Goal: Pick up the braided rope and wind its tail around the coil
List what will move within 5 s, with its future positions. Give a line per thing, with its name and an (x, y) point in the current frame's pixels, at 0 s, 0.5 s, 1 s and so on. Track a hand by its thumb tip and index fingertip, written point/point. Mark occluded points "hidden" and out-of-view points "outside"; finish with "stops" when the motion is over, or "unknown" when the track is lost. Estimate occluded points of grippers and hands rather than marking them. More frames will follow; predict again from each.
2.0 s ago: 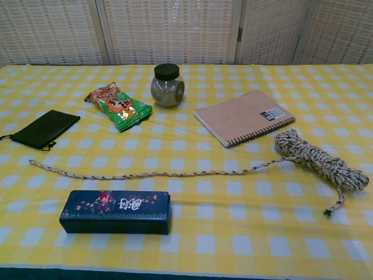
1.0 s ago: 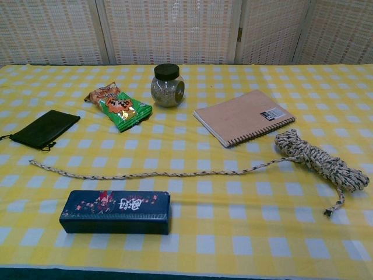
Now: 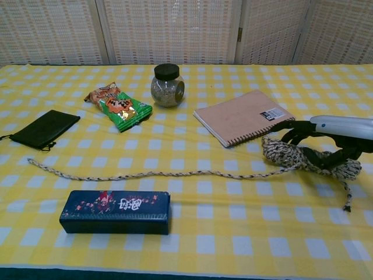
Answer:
braided rope coil: (291, 160) (283, 163) (285, 162) (285, 162) (286, 164) (287, 156) (292, 124) (292, 117) (291, 120) (291, 124) (293, 127)
left robot hand: outside outside outside outside outside outside (0, 120)/(18, 104) (31, 159)/(44, 134) (55, 170)/(65, 155) (56, 174)/(64, 164) (56, 174)/(61, 169)
right robot hand: (303, 150)/(271, 130) (316, 159)/(279, 128) (333, 169)/(300, 126) (320, 172)/(292, 142) (317, 173)/(297, 152) (314, 163)/(300, 145) (315, 129)/(305, 111) (314, 123)/(305, 104) (314, 127)/(305, 107) (314, 131)/(305, 112) (315, 134)/(305, 115)

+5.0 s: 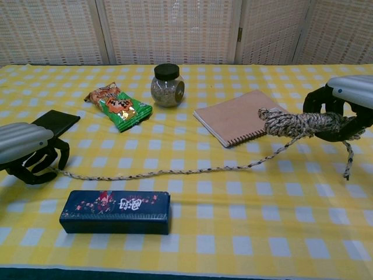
braided rope coil: (293, 127) (293, 127) (266, 117) (202, 118) (164, 119) (171, 88) (193, 58) (206, 50) (207, 51) (195, 73) (166, 123)
left robot hand: (56, 174)/(61, 169) (58, 171)/(61, 169) (59, 111)/(64, 109) (95, 37)/(98, 33) (149, 13)/(152, 9) (134, 36)/(137, 33) (81, 81)/(84, 77) (61, 107)/(63, 104) (62, 109)/(65, 106) (78, 91)/(80, 88) (121, 49)/(124, 46)
right robot hand: (315, 134)/(305, 115) (315, 134)/(305, 115) (287, 127)/(278, 104) (222, 135)/(213, 104) (177, 137)/(175, 107) (174, 100)/(183, 77) (193, 65)/(207, 47) (205, 53)/(219, 35) (207, 56)/(220, 34) (200, 87)/(205, 55) (178, 138)/(175, 101)

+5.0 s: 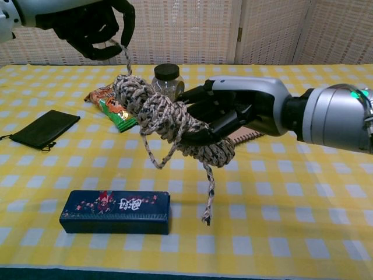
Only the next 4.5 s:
braided rope coil: (166, 123) (150, 132) (166, 96) (190, 70) (199, 61) (192, 62) (177, 50) (192, 26) (193, 37) (207, 38)
left robot hand: (121, 49)/(124, 46) (156, 49)/(159, 45) (130, 72)/(133, 69) (79, 90)/(82, 86) (69, 103)/(71, 99) (88, 108)/(91, 104) (117, 113)/(121, 109) (116, 125)/(120, 122) (106, 131)/(140, 90) (21, 100)/(41, 50)
right robot hand: (178, 138)/(175, 101) (156, 145)/(160, 116) (161, 101)/(177, 85) (187, 76)/(202, 61) (202, 66)/(217, 51) (193, 72)/(206, 50) (181, 64)/(191, 32) (186, 30)/(201, 0) (191, 46)/(200, 9) (208, 50)/(217, 13)

